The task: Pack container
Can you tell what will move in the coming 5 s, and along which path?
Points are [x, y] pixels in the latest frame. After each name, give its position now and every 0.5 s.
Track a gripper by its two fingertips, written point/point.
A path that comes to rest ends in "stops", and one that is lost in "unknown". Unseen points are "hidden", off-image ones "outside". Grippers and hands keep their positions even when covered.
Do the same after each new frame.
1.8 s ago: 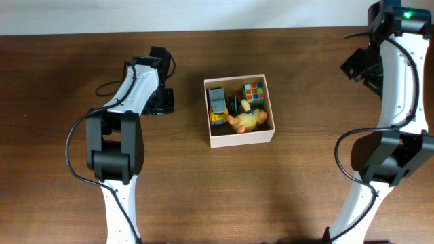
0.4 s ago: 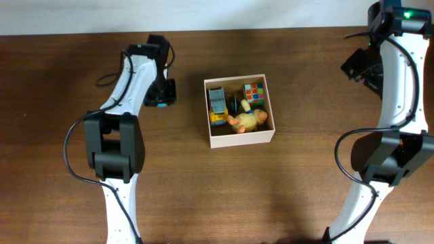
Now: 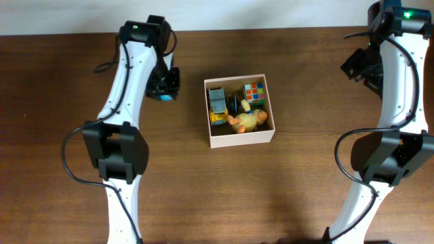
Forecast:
blue ball: [165, 93] [209, 108] [236, 118] [230, 122] [222, 126] [224, 128] stops
robot's left gripper: [166, 99]/[177, 99] [210, 110]/[220, 115] [230, 120]/[238, 128] [219, 121]/[227, 129] [215, 117]/[229, 132] [213, 115]/[227, 130] [175, 66]/[199, 74] [140, 64]/[176, 64] [141, 65]/[177, 64] [137, 22]/[177, 21] [109, 35]/[152, 31]

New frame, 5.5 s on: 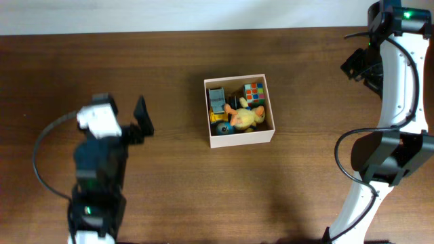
robot's left gripper: [102, 104]/[140, 99] [106, 140]/[142, 136] [103, 153]/[138, 147] [106, 158]/[140, 152] stops
robot's right gripper: [352, 78]/[381, 99] [352, 78]/[381, 99] [352, 78]/[381, 99] [352, 78]/[381, 99] [352, 78]/[381, 99] [352, 78]/[381, 99] [337, 65]/[369, 87] [297, 102]/[340, 117] [320, 138]/[356, 157] [317, 132]/[340, 142] [332, 137]/[351, 146]

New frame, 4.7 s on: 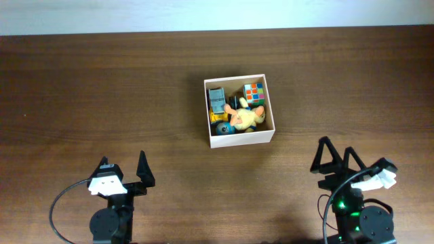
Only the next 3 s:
robot's right gripper: [324, 137]/[346, 147] [327, 138]/[348, 146] [303, 146]/[331, 147] [299, 149]/[331, 148] [304, 148]/[337, 148] stops

